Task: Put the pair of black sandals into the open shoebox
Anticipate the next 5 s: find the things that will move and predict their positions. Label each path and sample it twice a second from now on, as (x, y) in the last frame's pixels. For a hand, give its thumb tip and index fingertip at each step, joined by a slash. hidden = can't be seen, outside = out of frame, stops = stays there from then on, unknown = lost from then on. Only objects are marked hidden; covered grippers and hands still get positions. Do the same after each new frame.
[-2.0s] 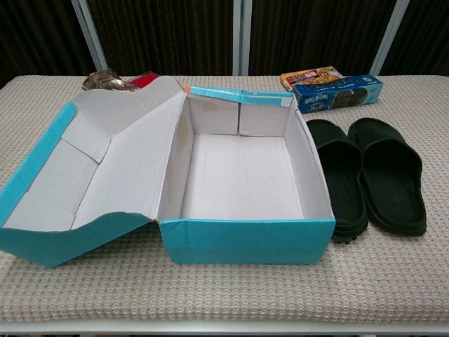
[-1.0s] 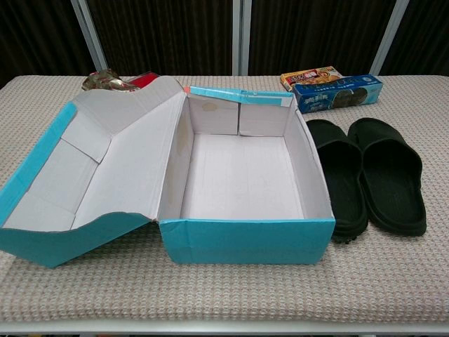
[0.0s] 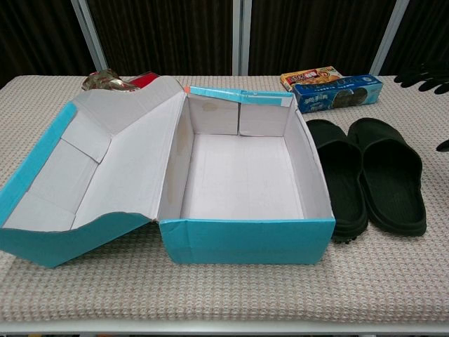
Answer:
black sandal: (335, 178) (335, 178) (335, 178) (335, 178) (336, 180) (339, 186) (344, 182) (346, 162) (350, 127) (342, 46) (265, 71)
five-fingered robot hand: (437, 149)/(395, 80) (366, 154)/(330, 101) (347, 157)/(317, 107) (340, 161)/(312, 112) (335, 161)/(308, 121) (339, 155)/(312, 127) (348, 146)/(323, 125) (358, 124)/(334, 107) (371, 89)/(349, 71) (361, 4)/(338, 0) (295, 36)/(270, 16)

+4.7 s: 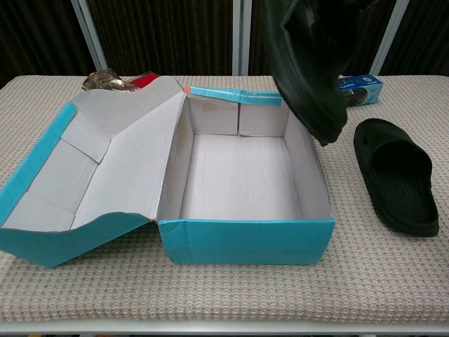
black sandal: (309, 53) (236, 82) (200, 107) (194, 126) (194, 139) (203, 148) (224, 160) (225, 169) (219, 170) stops
turquoise shoebox with hinged lid: (173, 178) (173, 178) (173, 178) (173, 178) (171, 178) (170, 181) (170, 184) (166, 184) stops
five-fingered robot hand: (337, 11)/(310, 0) (267, 52)/(243, 26) (233, 81)/(212, 53) (226, 99)/(206, 72) (225, 117)/(205, 90) (232, 133)/(213, 109) (238, 139)/(222, 121) (232, 144)/(215, 128) (227, 148)/(206, 108) (237, 115)/(219, 50) (290, 61)/(280, 6)

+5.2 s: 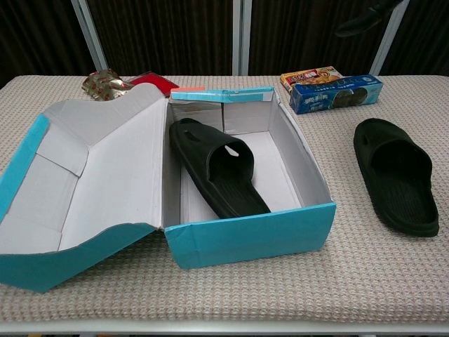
black sandal: (397, 177) (397, 177) (397, 177) (397, 177) (397, 177) (397, 177) (401, 179) (403, 175) (416, 130) (411, 58) (331, 79)
five-fingered robot hand: (336, 33)/(330, 0) (401, 118)/(364, 64) (411, 143)/(371, 88) (415, 154)/(368, 103) (415, 159)/(367, 111) (414, 162)/(369, 118) (412, 157)/(373, 122) (413, 147)/(375, 114) (430, 101)/(392, 67) (433, 19)/(403, 2) (354, 44)/(328, 12)

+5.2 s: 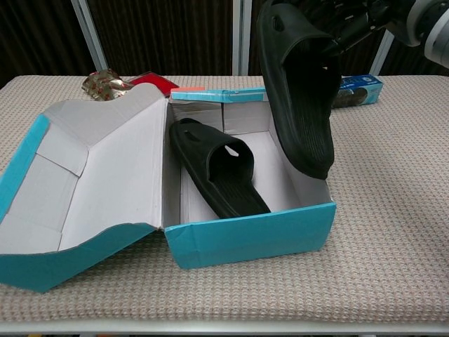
black sandal: (218, 170) (218, 170) (219, 172) (221, 175) (222, 175) (224, 175) stops
black sandal: (300, 87) (270, 114) (269, 132) (271, 147) (271, 155) (272, 160) (275, 165) (277, 164) stops
turquoise shoebox with hinged lid: (163, 185) (163, 185) (164, 187) (167, 187) (168, 187) (170, 188) stops
five-fingered robot hand: (323, 54)/(298, 15) (290, 78)/(274, 51) (287, 100)/(272, 74) (289, 119)/(272, 94) (289, 127)/(269, 103) (290, 134)/(270, 111) (292, 140)/(267, 98) (286, 123)/(253, 48) (271, 133)/(236, 60) (263, 159)/(230, 92) (263, 153)/(230, 83)

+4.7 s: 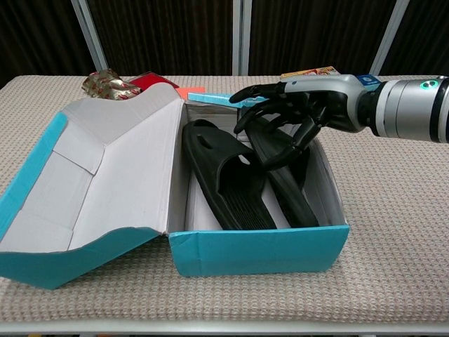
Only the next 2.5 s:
five-fingered robot hand: (263, 166)/(230, 100) (263, 145)/(229, 71) (267, 161)/(227, 86) (263, 174)/(232, 105) (267, 143)/(232, 66) (355, 93)/(314, 14)

